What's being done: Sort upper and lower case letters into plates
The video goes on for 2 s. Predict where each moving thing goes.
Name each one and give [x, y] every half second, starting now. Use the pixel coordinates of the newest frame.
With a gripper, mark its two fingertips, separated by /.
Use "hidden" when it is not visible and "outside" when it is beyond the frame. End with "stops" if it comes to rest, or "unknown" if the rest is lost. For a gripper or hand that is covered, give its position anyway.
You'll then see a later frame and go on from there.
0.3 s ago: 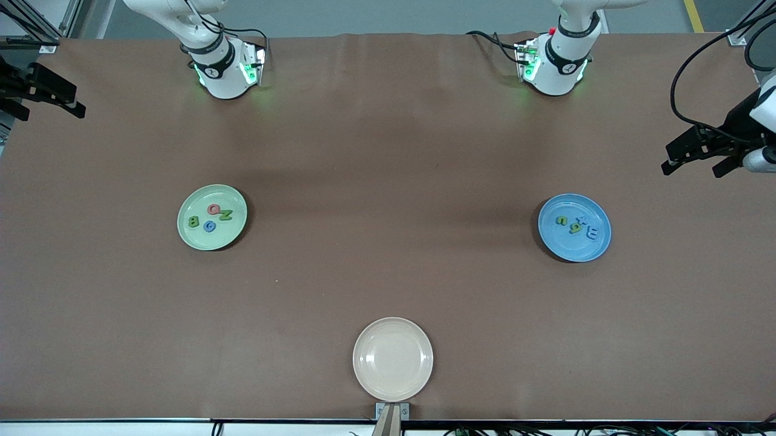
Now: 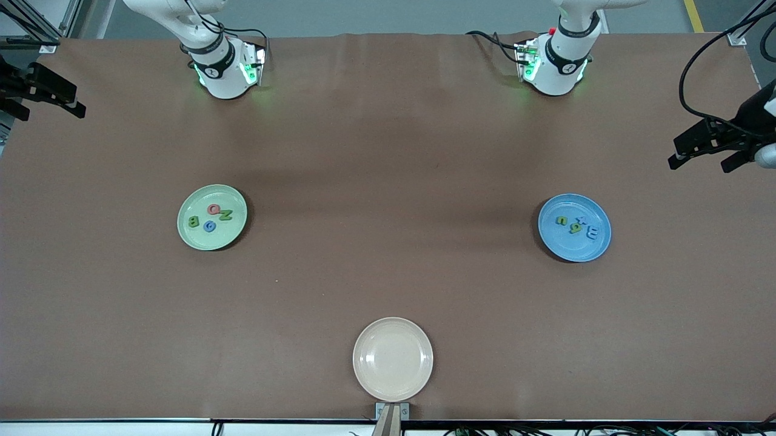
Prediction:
robot's left gripper: [670, 168]/[719, 170] [678, 172]/[728, 174] [682, 172]/[732, 174] [682, 173]/[732, 173] [689, 173]/[741, 172]

